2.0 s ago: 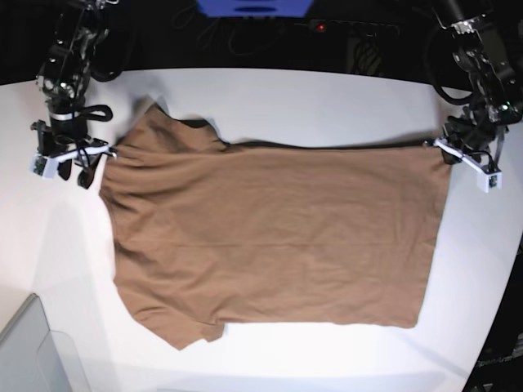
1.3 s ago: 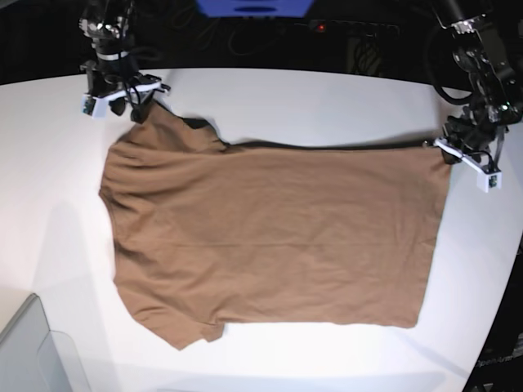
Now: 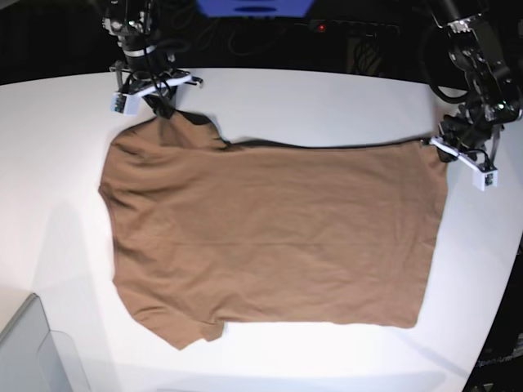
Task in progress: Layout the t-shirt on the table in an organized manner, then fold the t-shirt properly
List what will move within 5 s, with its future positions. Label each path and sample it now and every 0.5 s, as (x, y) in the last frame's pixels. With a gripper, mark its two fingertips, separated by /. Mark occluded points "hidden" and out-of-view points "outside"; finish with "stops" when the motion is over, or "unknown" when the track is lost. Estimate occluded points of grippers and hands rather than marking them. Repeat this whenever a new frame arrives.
brown t-shirt: (266, 231) (268, 236) (269, 259) (267, 253) (268, 255) (268, 256) (268, 256) (268, 256) (267, 255) (268, 252) (268, 238)
robot's left gripper: (443, 157)/(441, 157) (464, 183)/(462, 183) (468, 211)/(467, 212) (437, 231)/(436, 231) (453, 244)/(451, 244) (449, 238)/(447, 238) (464, 239)/(440, 244) (460, 212)/(437, 217) (453, 214)/(432, 219) (444, 216)/(442, 217) (447, 199)/(446, 199)
robot's right gripper: (169, 110)/(167, 109) (152, 150)/(150, 150) (154, 205)/(152, 204) (160, 210)/(157, 210) (162, 226)/(159, 225) (167, 225)/(165, 224) (163, 239)/(148, 237) (145, 188)/(131, 186) (145, 177)/(118, 171) (140, 179)/(114, 173) (116, 159)/(114, 158)

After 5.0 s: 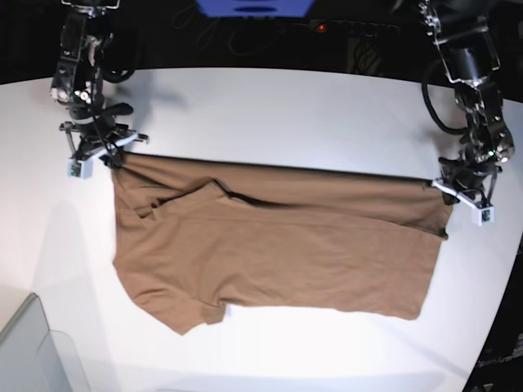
brown t-shirt: (268, 238) (273, 224) (268, 195) (272, 185) stops
robot's left gripper: (447, 199)/(446, 199) (465, 193)/(463, 193) (456, 151)/(455, 151) (454, 135)/(453, 135) (461, 131)/(443, 133) (496, 165)/(478, 171) (498, 215)/(479, 223) (492, 211)/(469, 220) (478, 228)/(457, 238) (440, 252)/(417, 258) (446, 260)/(425, 266)
robot's right gripper: (116, 159)/(114, 158) (95, 174)/(93, 174) (99, 127)/(96, 126) (115, 105)/(113, 105) (125, 104)/(102, 102) (94, 126)/(68, 120) (128, 231)/(98, 233) (163, 271)/(137, 271) (168, 259)/(145, 261) (160, 256)/(158, 256) (160, 255)/(158, 255)

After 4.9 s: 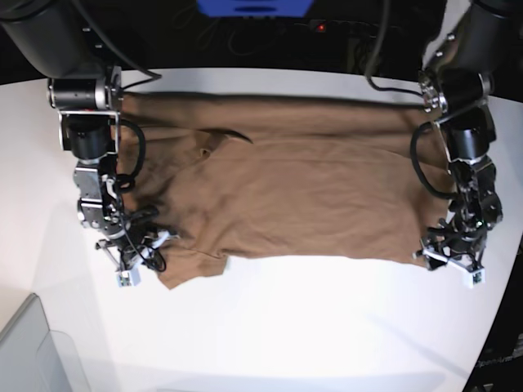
brown t-shirt: (274, 182) (274, 182) (274, 182) (273, 182) (272, 179) (270, 171) (268, 159) (267, 145) (266, 134) stops
robot's left gripper: (447, 259)/(426, 266) (432, 258)/(410, 262) (440, 254)/(418, 259) (431, 254)/(430, 254) (429, 268)/(428, 269) (440, 256)/(439, 256) (453, 217)/(452, 218) (454, 182)/(453, 182) (443, 165)/(440, 166) (468, 155)/(450, 162) (466, 155)/(448, 162)
robot's right gripper: (160, 255)/(159, 255) (160, 255)/(159, 255) (160, 255)/(159, 255) (157, 253)/(156, 253) (141, 247)/(139, 247) (133, 251)/(132, 251) (116, 203)/(115, 203) (125, 151)/(123, 151) (129, 142)/(127, 142) (141, 134)/(116, 137) (143, 135)/(116, 137)

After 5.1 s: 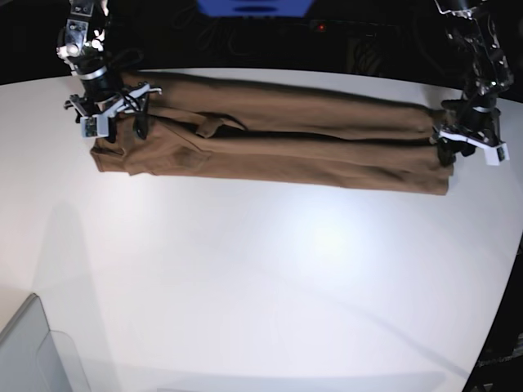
brown t-shirt: (266, 134) (266, 134) (266, 134) (287, 133) (305, 144) (297, 142) (288, 141) (279, 140) (276, 139) stops
robot's left gripper: (460, 157)/(442, 164) (452, 164)/(434, 171) (442, 166)/(435, 169) (462, 165)/(459, 166) (487, 201)/(484, 202) (406, 191)/(402, 190) (323, 186)/(318, 184) (309, 177)/(304, 176) (314, 189)/(292, 182) (368, 167)/(349, 163) (368, 155)/(350, 152)
robot's right gripper: (143, 135)/(116, 137) (143, 134)/(116, 137) (142, 138)/(116, 141) (159, 142)/(132, 146) (210, 155)/(183, 163) (209, 159)/(182, 167) (207, 158)/(180, 166) (207, 158)/(180, 166) (206, 171)/(177, 180) (196, 171)/(165, 178) (174, 141)/(142, 143)

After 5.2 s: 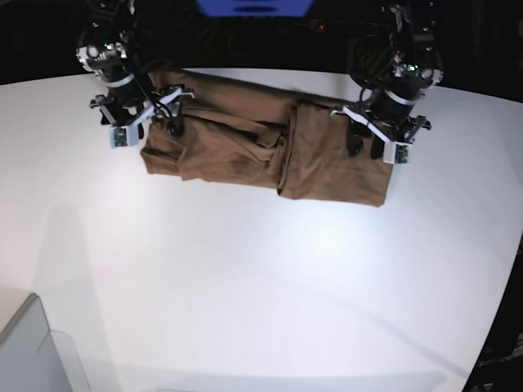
brown t-shirt: (272, 139) (275, 140) (275, 142) (271, 148) (267, 156) (279, 163) (308, 166) (322, 167) (328, 163) (334, 160) (336, 160)
robot's left gripper: (368, 155)/(350, 152) (369, 151)/(350, 149) (374, 154)/(354, 151) (407, 157)/(388, 155) (407, 150)/(406, 150) (385, 168)/(385, 168) (383, 168)/(383, 168) (384, 165)/(384, 165) (386, 163)/(386, 163) (388, 161)/(387, 161) (436, 152)/(436, 152)
robot's right gripper: (177, 132)/(145, 133) (214, 113)/(183, 119) (199, 123)/(189, 126) (194, 139)/(190, 140) (190, 157)/(185, 158) (200, 177)/(195, 179) (302, 174)/(298, 178) (350, 159)/(347, 164) (366, 149)/(358, 166) (390, 152)/(377, 179) (306, 204)/(284, 225)

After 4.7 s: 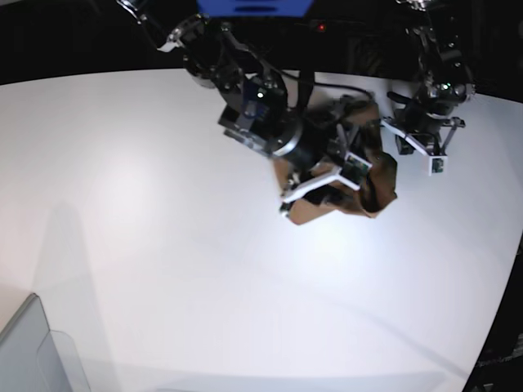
brown t-shirt: (335, 160) (337, 160) (341, 162) (341, 162) (341, 162) (341, 162) (341, 162) (334, 164) (329, 168) (314, 164) (306, 161)
robot's left gripper: (399, 152)/(399, 152) (444, 153)/(443, 153) (443, 155)/(443, 155) (452, 154)/(452, 154) (444, 167)/(407, 159) (405, 154)/(369, 151) (395, 159)/(364, 163) (369, 159)/(355, 159) (357, 163)/(353, 164) (343, 166)/(338, 165) (341, 170)/(337, 169)
robot's right gripper: (368, 166)/(353, 192) (293, 185)/(270, 205) (351, 115)/(334, 139) (337, 134)/(319, 158) (325, 140)/(306, 163) (299, 147)/(279, 168) (297, 150)/(276, 171) (302, 170)/(281, 191) (313, 184)/(301, 197) (280, 171)/(268, 180) (247, 203)/(233, 211)

